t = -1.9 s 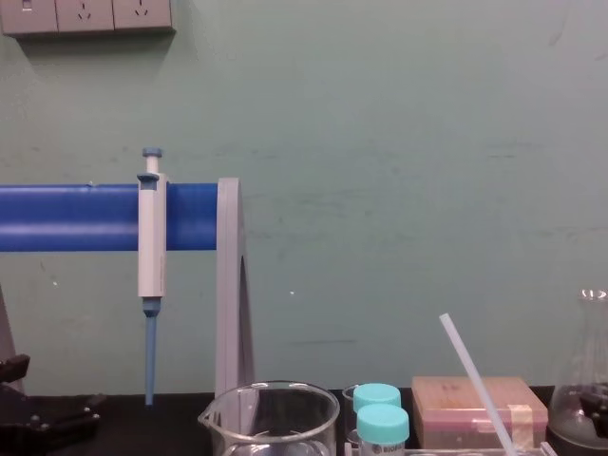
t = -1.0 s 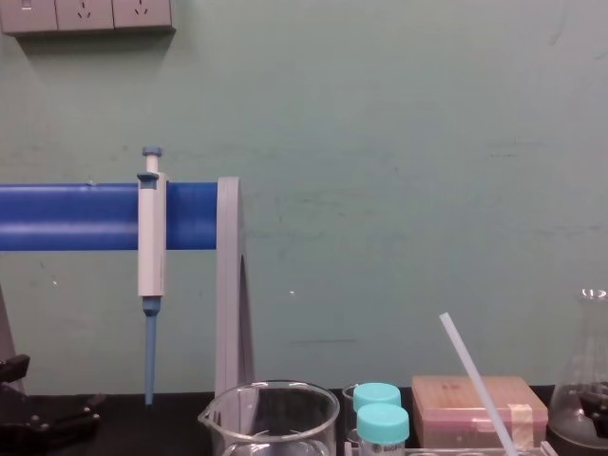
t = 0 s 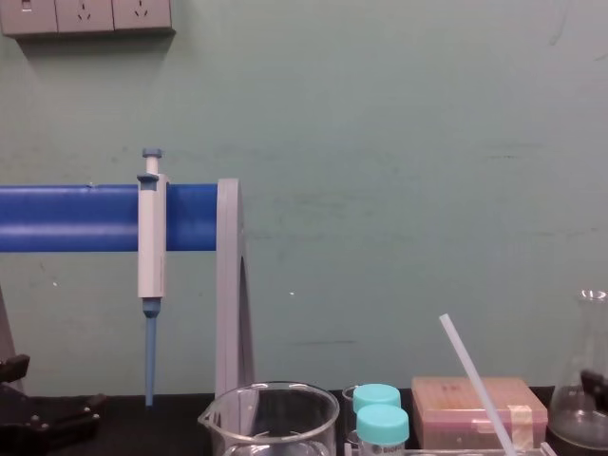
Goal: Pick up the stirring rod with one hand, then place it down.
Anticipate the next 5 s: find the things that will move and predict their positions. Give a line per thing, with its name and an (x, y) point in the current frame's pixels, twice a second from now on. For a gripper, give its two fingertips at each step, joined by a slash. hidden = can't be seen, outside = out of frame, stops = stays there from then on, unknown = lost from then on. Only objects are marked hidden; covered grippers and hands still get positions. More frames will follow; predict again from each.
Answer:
translucent white stirring rod: (502, 431) (502, 431) (502, 431) (502, 431) (502, 431) (502, 431) (503, 421) (504, 411) (511, 331) (521, 274) (529, 261)
right black gripper: (599, 399)/(583, 379) (531, 358)/(553, 334) (474, 369)/(509, 340) (441, 391)/(477, 360) (441, 391)/(477, 360) (447, 384)/(469, 364) (455, 368)/(473, 354) (464, 351)/(477, 345) (485, 265)/(501, 259) (505, 204)/(524, 199) (515, 190)/(536, 184)

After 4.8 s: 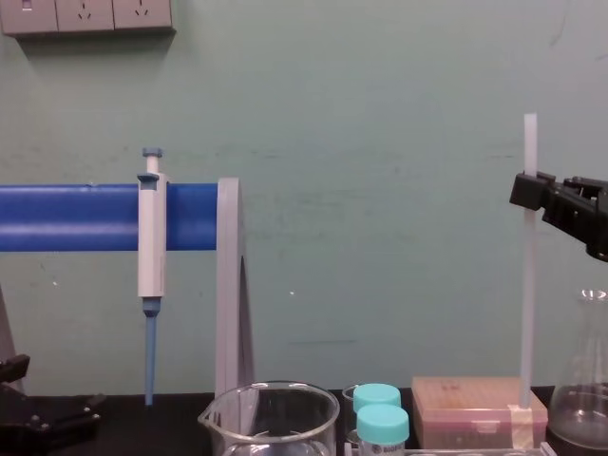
translucent white stirring rod: (529, 261) (528, 262) (526, 262) (524, 263) (525, 264) (524, 265) (525, 271) (526, 285) (523, 327) (521, 368) (518, 402)
right black gripper: (516, 190)/(537, 184) (514, 190)/(535, 185) (513, 191)/(534, 185) (510, 193)/(531, 187) (510, 194)/(531, 188) (509, 195)/(530, 189) (510, 201)/(531, 195) (509, 214)/(530, 208) (504, 257)/(523, 252) (499, 301)/(517, 295) (494, 337)/(511, 331)

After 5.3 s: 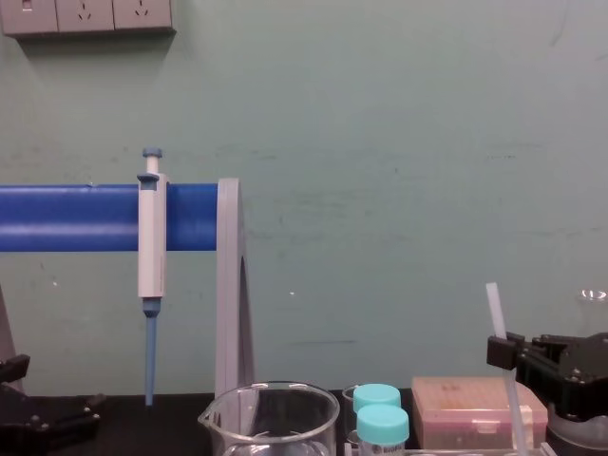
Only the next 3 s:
translucent white stirring rod: (516, 416) (510, 419) (504, 424) (498, 429) stops

